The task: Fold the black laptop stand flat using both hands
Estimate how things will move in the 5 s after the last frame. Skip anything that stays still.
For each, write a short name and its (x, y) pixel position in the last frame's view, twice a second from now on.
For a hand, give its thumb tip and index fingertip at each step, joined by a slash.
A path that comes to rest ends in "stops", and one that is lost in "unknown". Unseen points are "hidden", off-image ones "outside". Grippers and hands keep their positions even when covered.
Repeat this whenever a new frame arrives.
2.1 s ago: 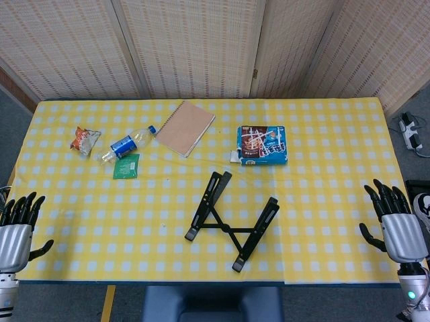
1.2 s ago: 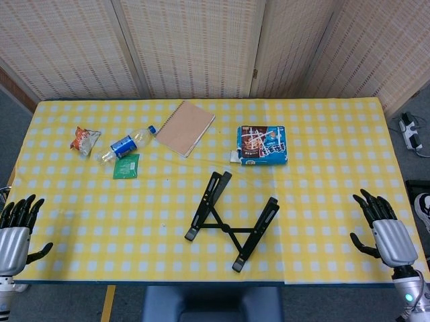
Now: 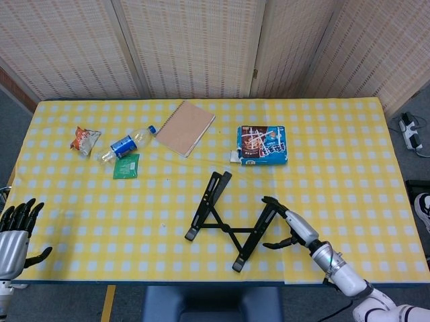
black folding laptop stand: (230, 221) (218, 218) (201, 214) (200, 218) (200, 221) stops
left robot hand: (51, 248)/(44, 203) (50, 248)/(42, 203) (54, 247)/(47, 202) (72, 242)/(71, 197) (95, 237)/(101, 193) (106, 238)/(113, 195) (108, 240)/(115, 197) (105, 242)/(113, 199) (107, 242)/(116, 199) (121, 240)/(131, 199) (150, 232)/(159, 202)
right robot hand: (263, 245)/(262, 200) (231, 234)/(226, 189) (207, 234)/(197, 189) (212, 264)/(192, 216) (217, 286)/(188, 237) (223, 282)/(196, 231) (229, 268)/(209, 221) (228, 262)/(209, 225) (229, 269)/(207, 232) (232, 271)/(209, 226) (235, 264)/(210, 214)

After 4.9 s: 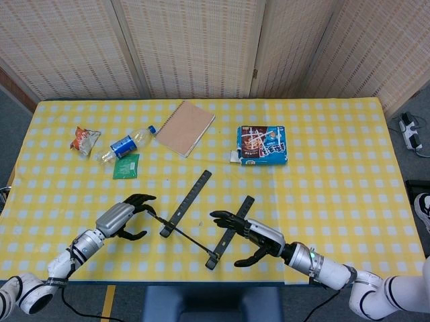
black folding laptop stand: (202, 224) (202, 224) (202, 224) (202, 224) (202, 224) (200, 224) (185, 223) (183, 225) (185, 223) (191, 221) (191, 219)
left robot hand: (146, 232)/(156, 198) (166, 231)/(173, 220) (163, 226)/(168, 219) (164, 225)/(166, 221) (165, 227)/(167, 223) (164, 227)/(166, 223) (148, 231)/(150, 225) (149, 238)/(158, 209) (156, 228)/(170, 189) (163, 216)/(176, 175) (159, 217)/(167, 172)
right robot hand: (234, 264)/(210, 214) (236, 262)/(214, 213) (239, 261)/(216, 213) (241, 261)/(218, 213) (242, 261)/(219, 213) (243, 262)/(219, 215) (243, 265)/(220, 217) (246, 265)/(222, 217) (251, 264)/(226, 209) (257, 264)/(233, 202) (257, 264)/(234, 204)

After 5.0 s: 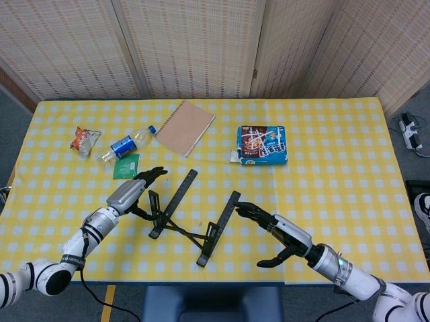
black folding laptop stand: (191, 219) (196, 217) (196, 217) (196, 218) (200, 220) (204, 223) stops
left robot hand: (159, 217)/(167, 172) (141, 206)/(143, 158) (141, 212)/(154, 173) (153, 215)/(170, 180) (162, 224)/(179, 190) (167, 228)/(185, 192) (165, 219)/(182, 182) (170, 211)/(187, 175) (178, 207)/(195, 171) (183, 207)/(200, 171) (186, 209)/(202, 173)
right robot hand: (257, 264)/(234, 204) (255, 268)/(232, 204) (249, 271)/(227, 214) (250, 268)/(229, 215) (251, 266)/(233, 213) (256, 255)/(237, 208) (256, 231)/(240, 207) (244, 223)/(234, 211) (231, 228)/(222, 218) (225, 231)/(216, 222) (218, 231)/(208, 222)

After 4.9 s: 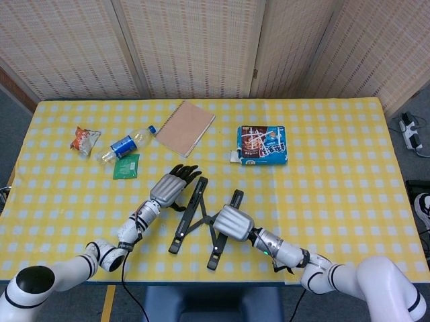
black folding laptop stand: (206, 223) (201, 222) (198, 221) (198, 221) (198, 221) (197, 221) (194, 219) (192, 218) (197, 221) (200, 223) (201, 226)
left robot hand: (185, 209)/(202, 172) (188, 212)/(204, 176) (171, 201)/(183, 161) (150, 201)/(157, 158) (146, 199)/(150, 156) (144, 199)/(148, 157) (143, 200)/(148, 158) (142, 201)/(147, 160) (142, 202)/(146, 160) (142, 203)/(146, 160) (133, 201)/(137, 157)
right robot hand: (220, 231)/(210, 222) (210, 229)/(200, 221) (207, 233)/(186, 221) (216, 240)/(179, 220) (214, 240)/(177, 222) (214, 237)/(176, 221) (210, 234)/(172, 217) (206, 231)/(168, 212) (204, 230)/(170, 214) (204, 234)/(176, 219) (211, 233)/(176, 213)

